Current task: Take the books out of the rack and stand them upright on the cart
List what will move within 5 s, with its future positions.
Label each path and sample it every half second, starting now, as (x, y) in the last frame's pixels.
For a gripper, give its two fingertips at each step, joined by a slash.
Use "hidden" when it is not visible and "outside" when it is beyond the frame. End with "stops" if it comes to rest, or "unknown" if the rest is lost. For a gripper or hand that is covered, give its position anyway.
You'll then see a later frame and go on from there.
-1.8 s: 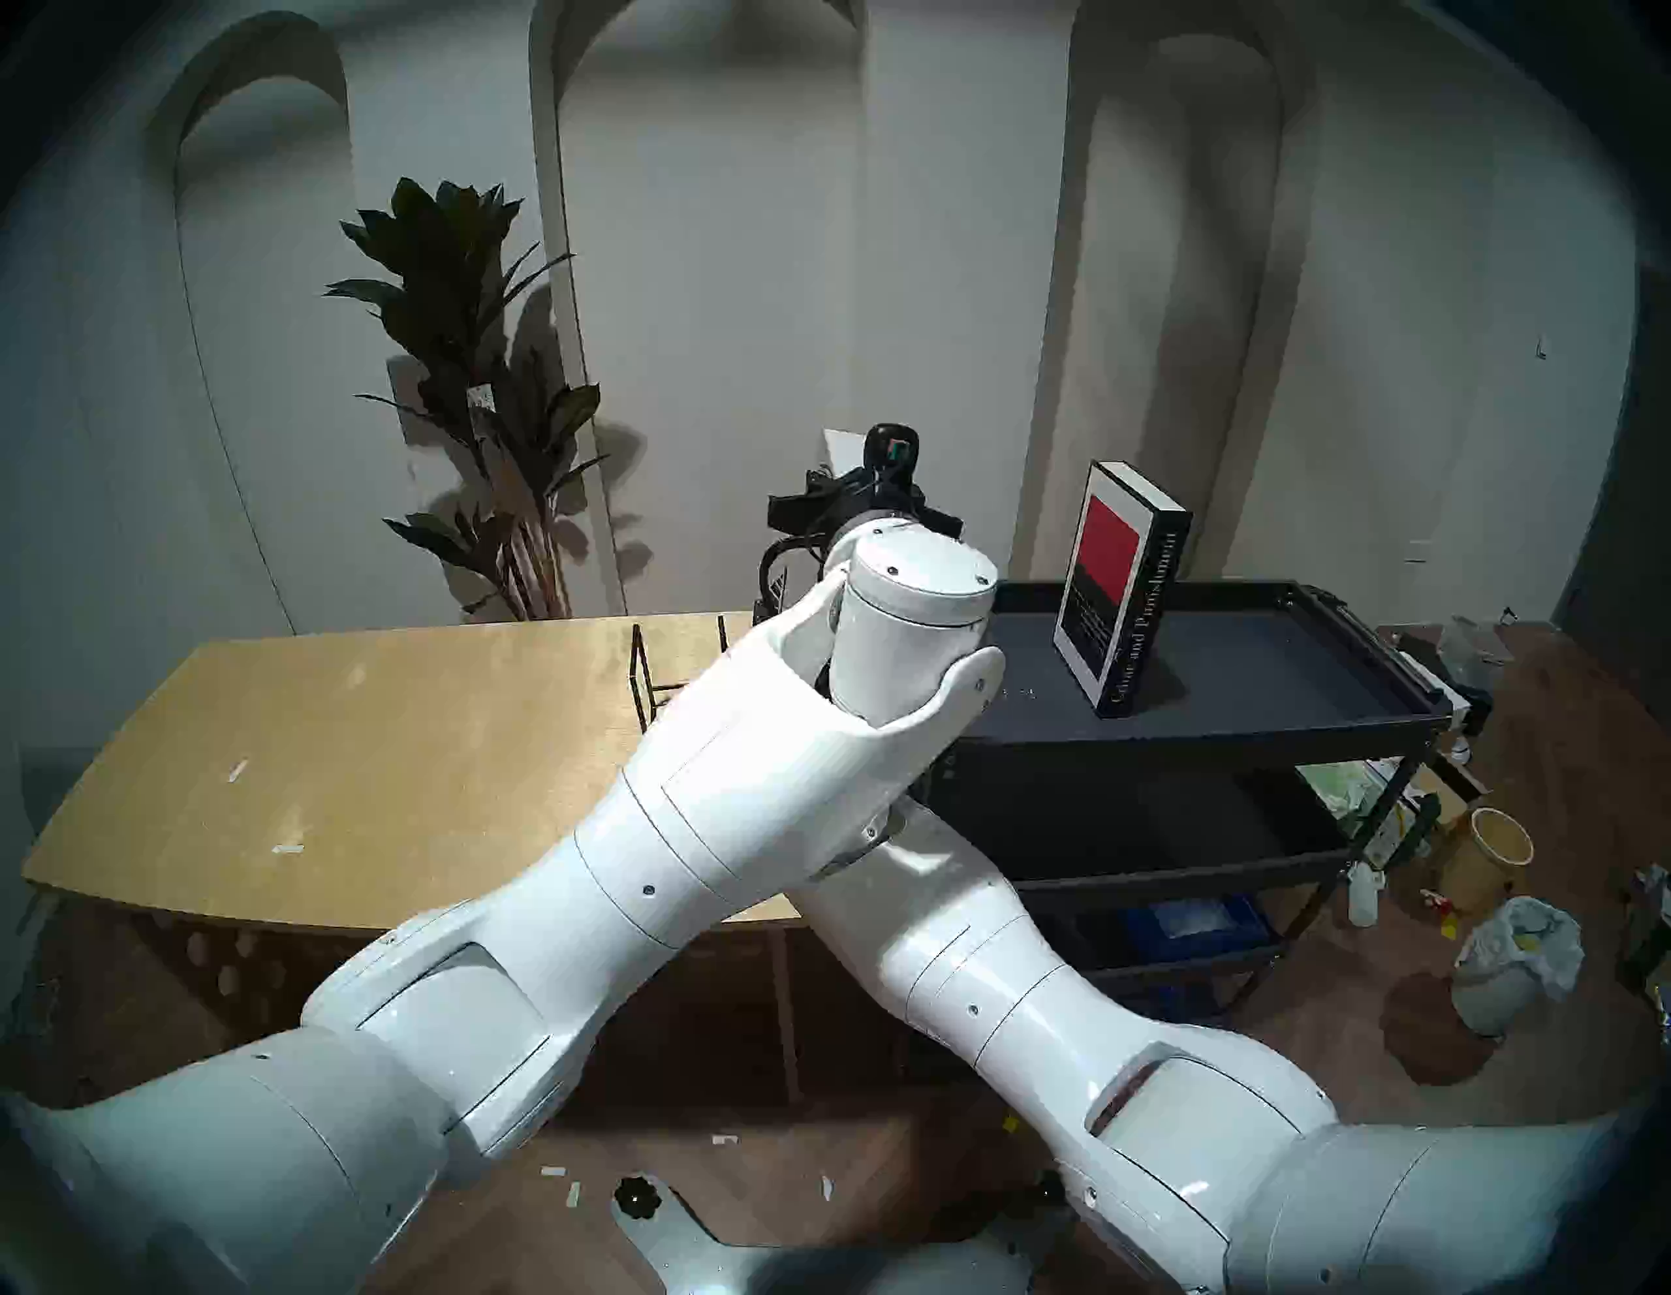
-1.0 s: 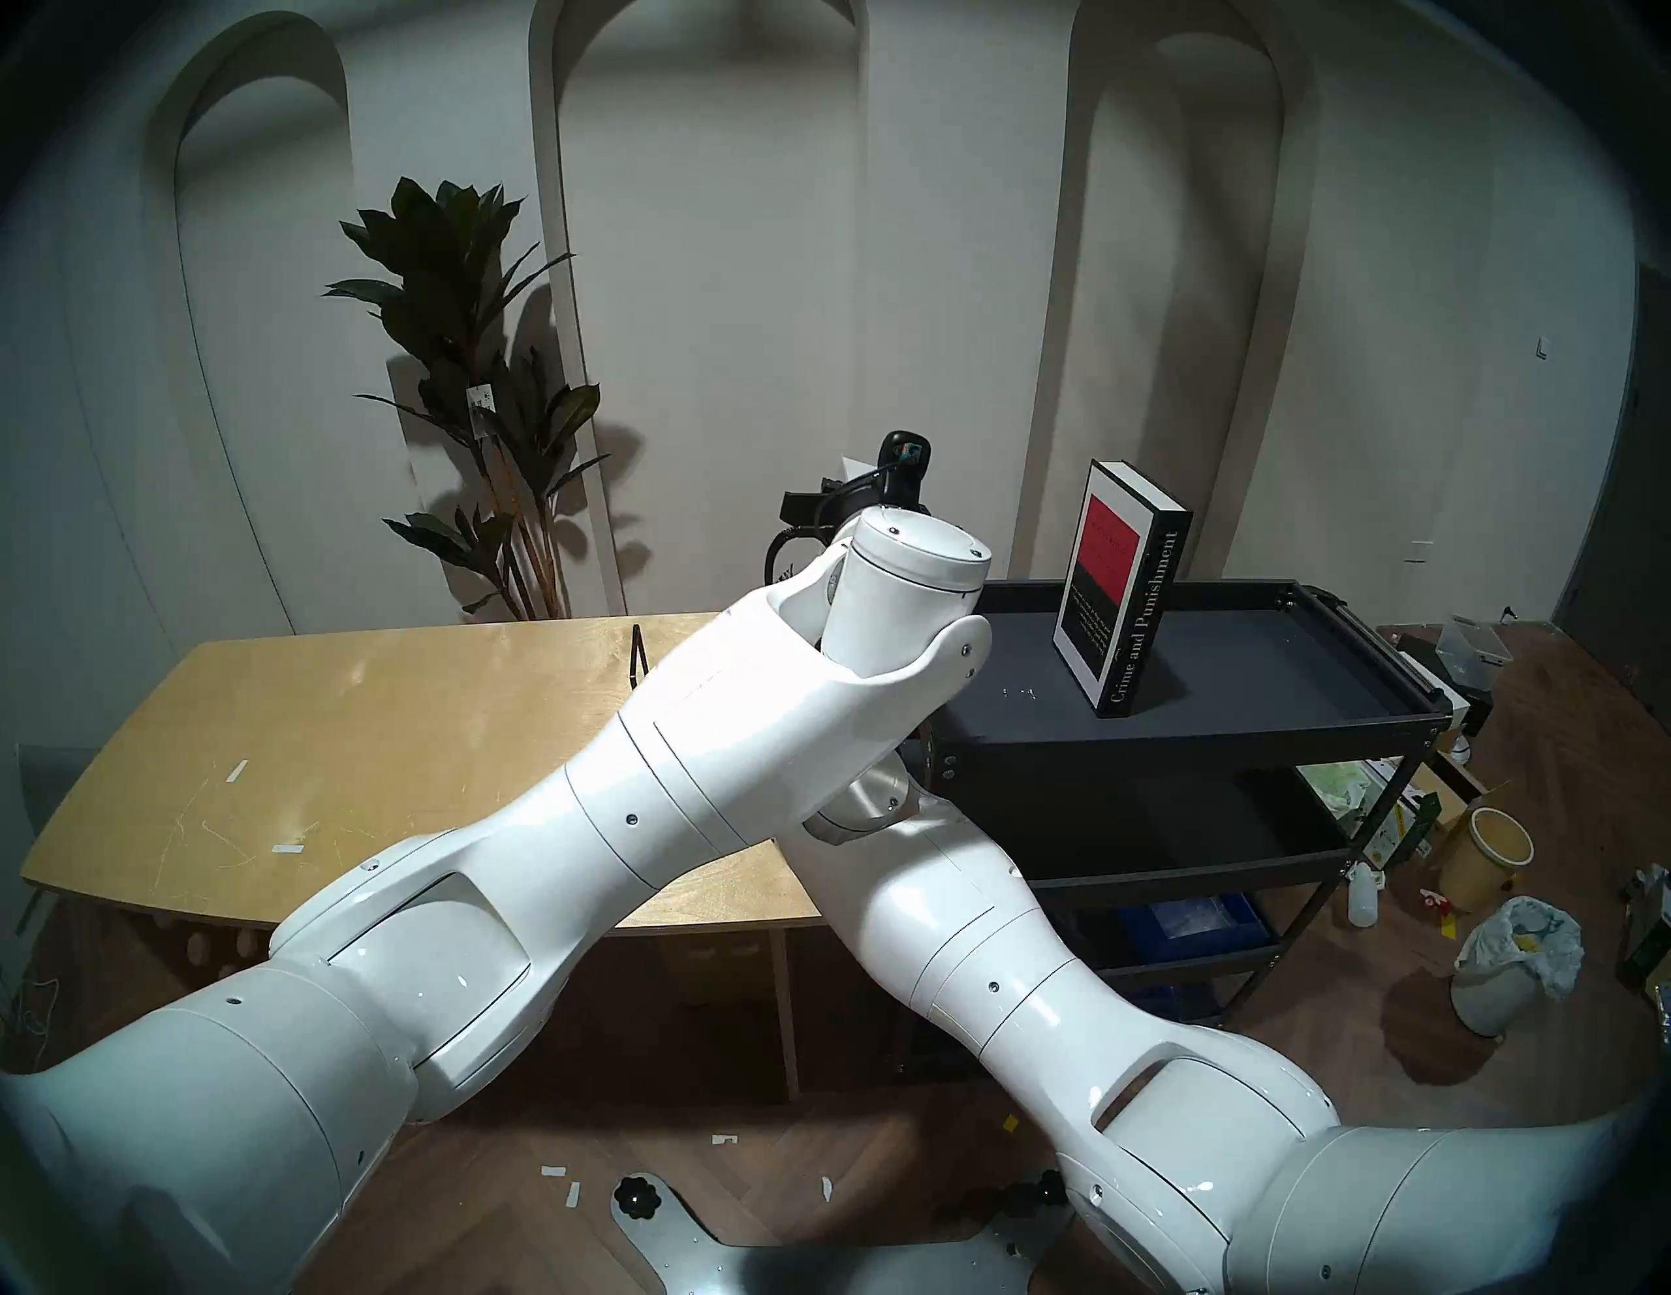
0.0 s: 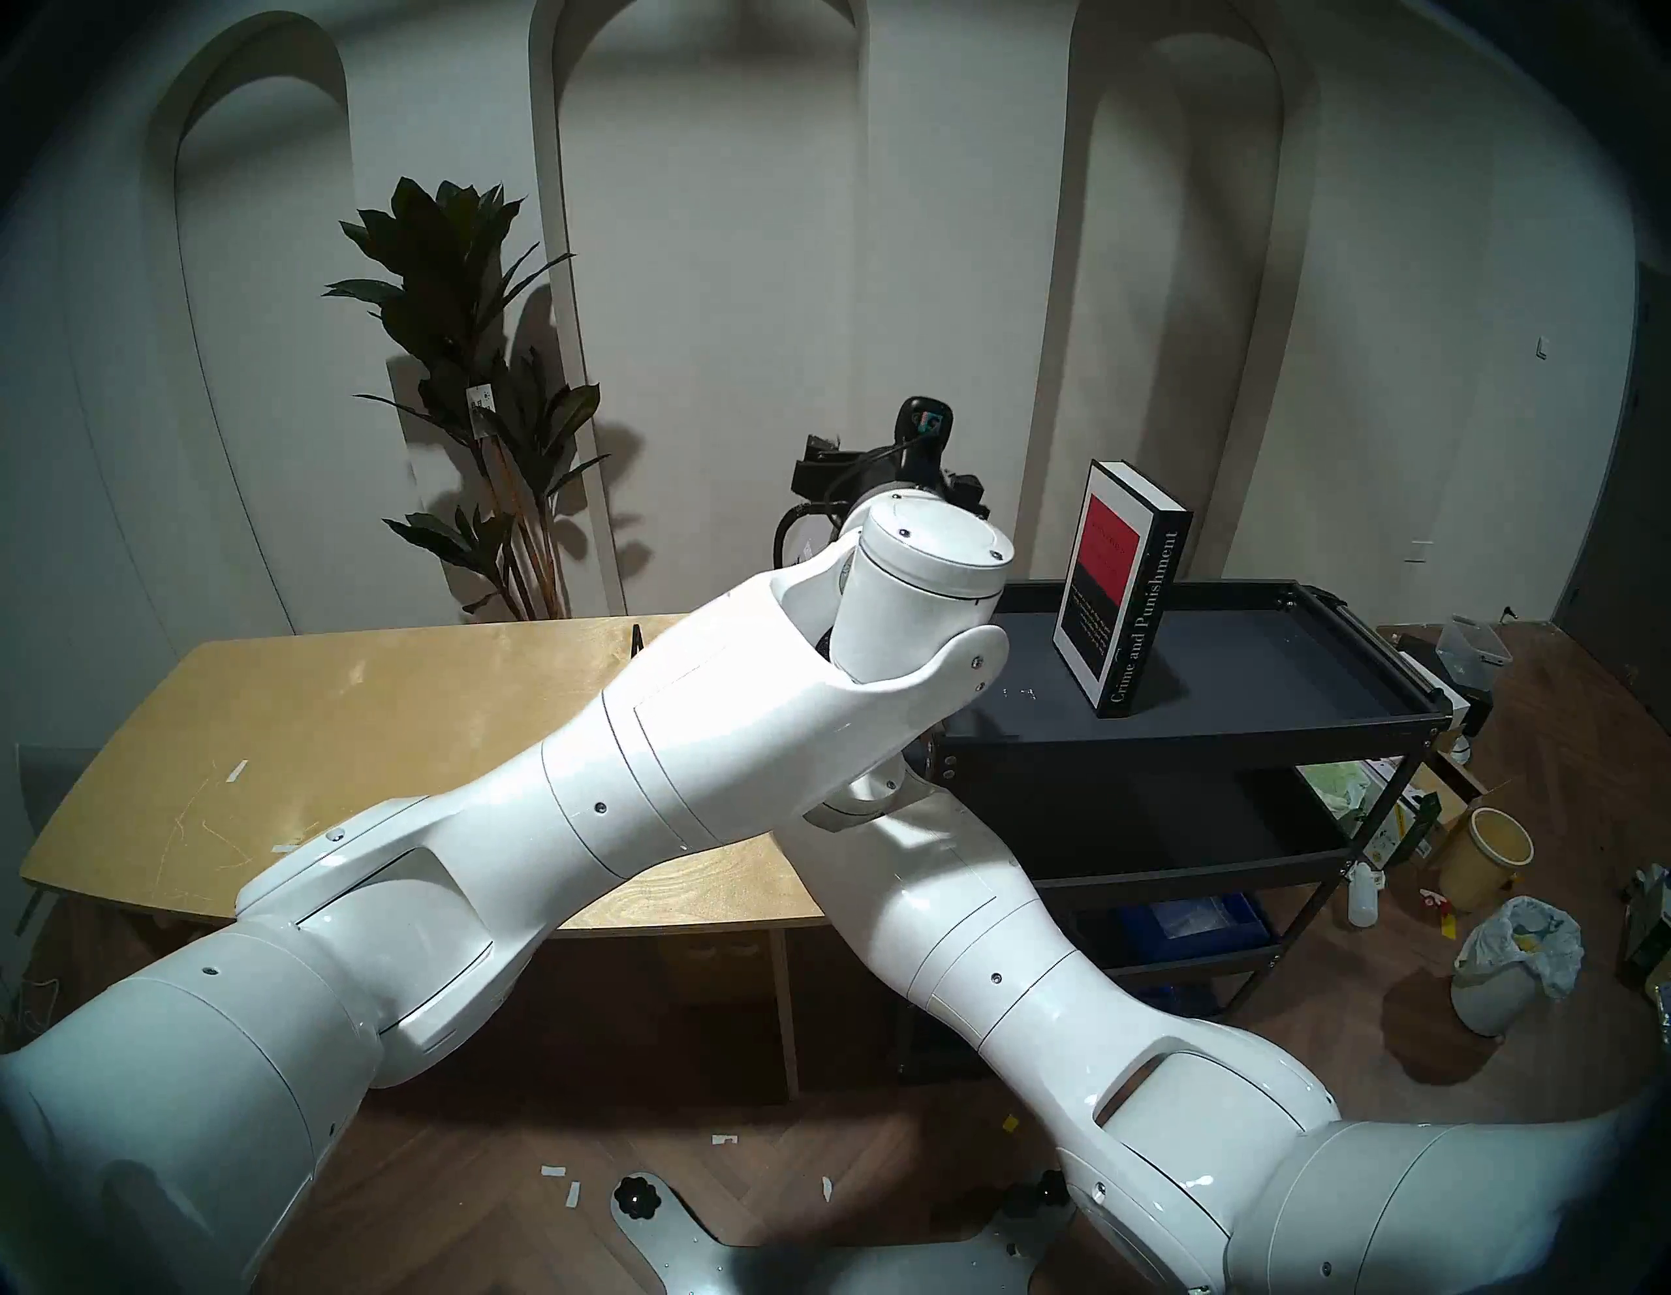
white book with black spine lettering: hidden (854, 543) (895, 504) (937, 462) (945, 500) (961, 542) (980, 569) (985, 590) stops
robot's left gripper: (831, 446)/(918, 467) (788, 204)/(907, 211) (440, 192)/(550, 167) (270, 384)/(360, 352) (298, 490)/(383, 460) (325, 540)/(410, 511) (350, 562)/(435, 537) (359, 562)/(445, 537) (355, 558)/(442, 533) (354, 563)/(442, 538) (363, 565)/(452, 543)
robot's right gripper: (828, 576)/(781, 564) (845, 573)/(800, 561) (886, 531)/(840, 521) (953, 461)/(905, 454) (935, 510)/(893, 523) (957, 525)/(919, 542) (993, 568)/(956, 579) (985, 582)/(948, 591) stops

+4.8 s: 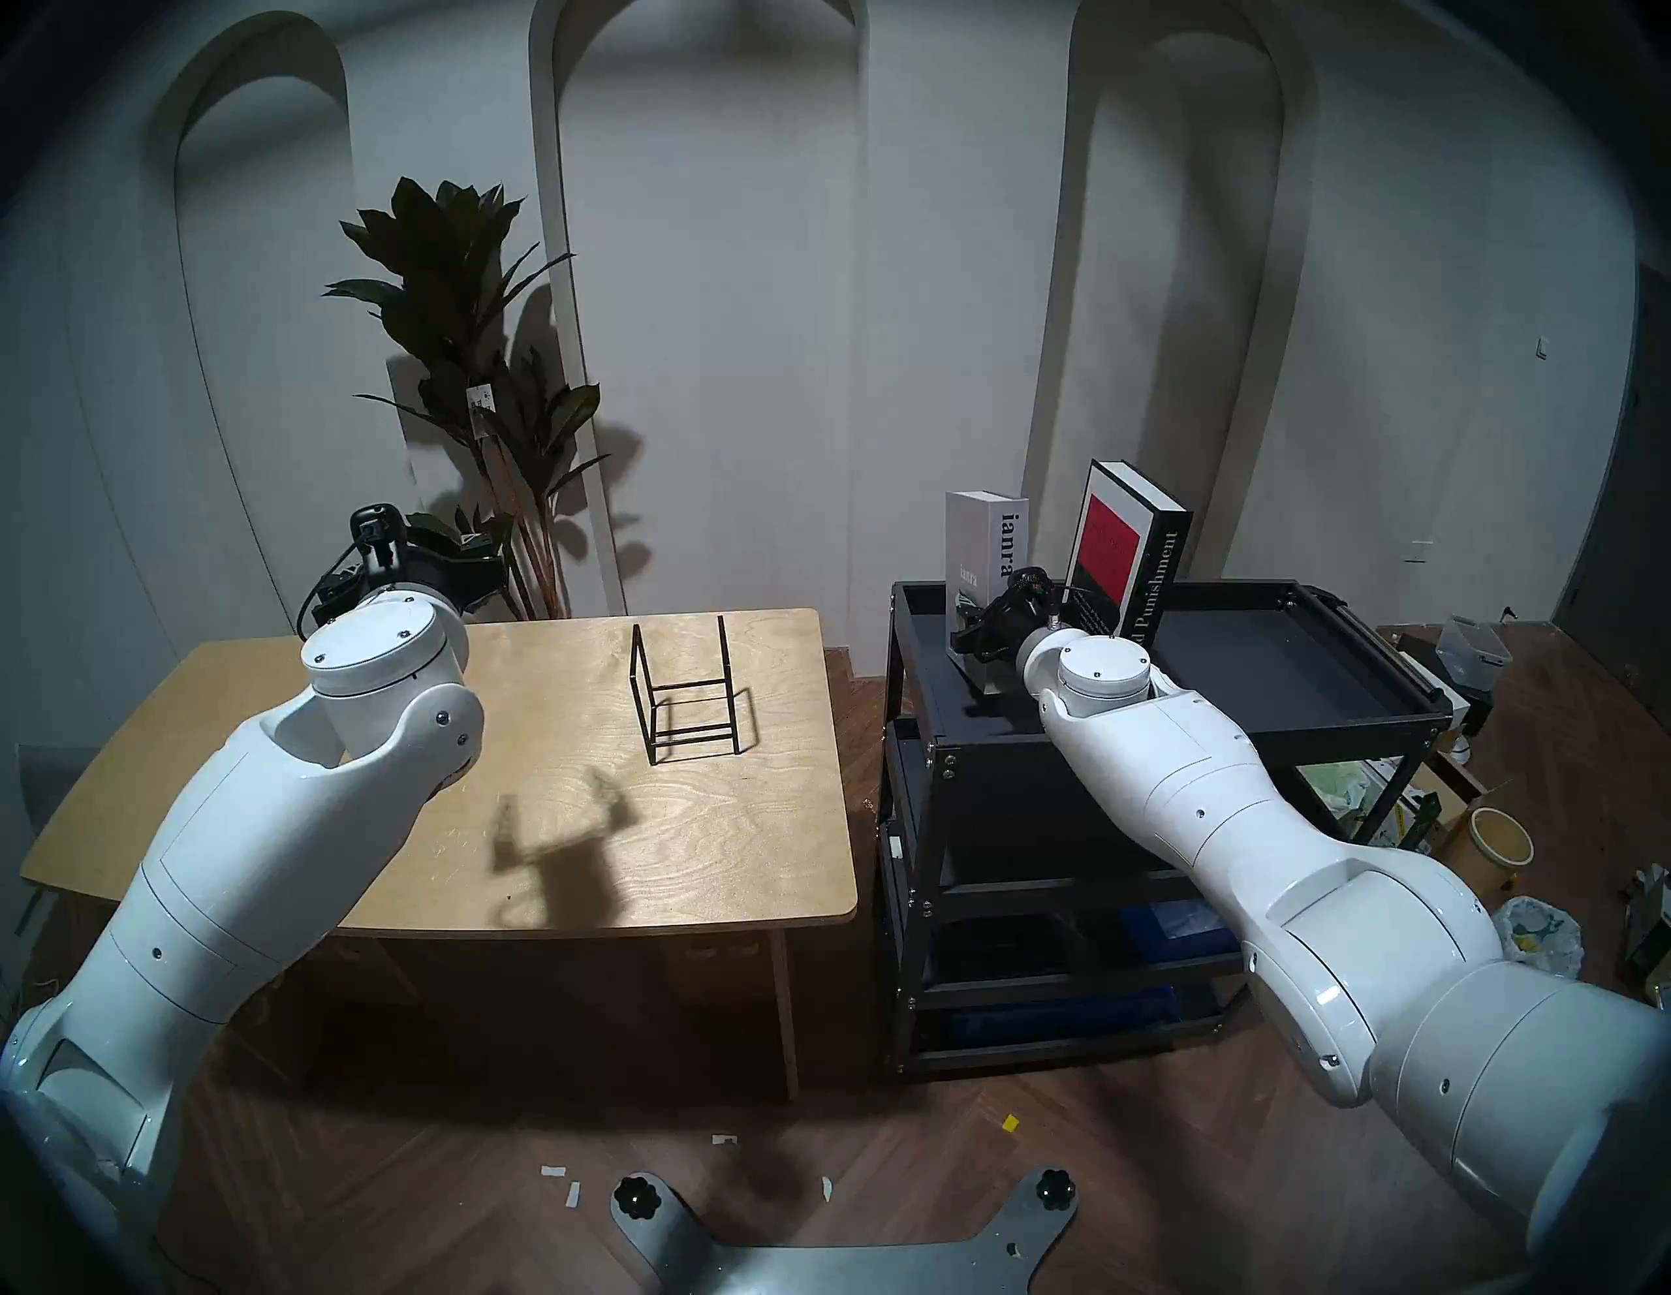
robot's left gripper: (361, 564)/(449, 542) (363, 566)/(452, 544) (367, 569)/(455, 547) (378, 572)/(466, 551) (397, 578)/(484, 558) (409, 590)/(497, 578) (415, 634)/(501, 628) (379, 627)/(463, 620) (378, 639)/(458, 633) (394, 622)/(468, 620) (402, 601)/(471, 602)
robot's right gripper: (983, 587)/(946, 596) (987, 608)/(936, 622) (993, 608)/(936, 622) (1002, 610)/(944, 621) (1008, 617)/(948, 626) (1014, 631)/(952, 636) (998, 633)/(933, 634) (987, 640)/(920, 637) (988, 651)/(919, 645) stops

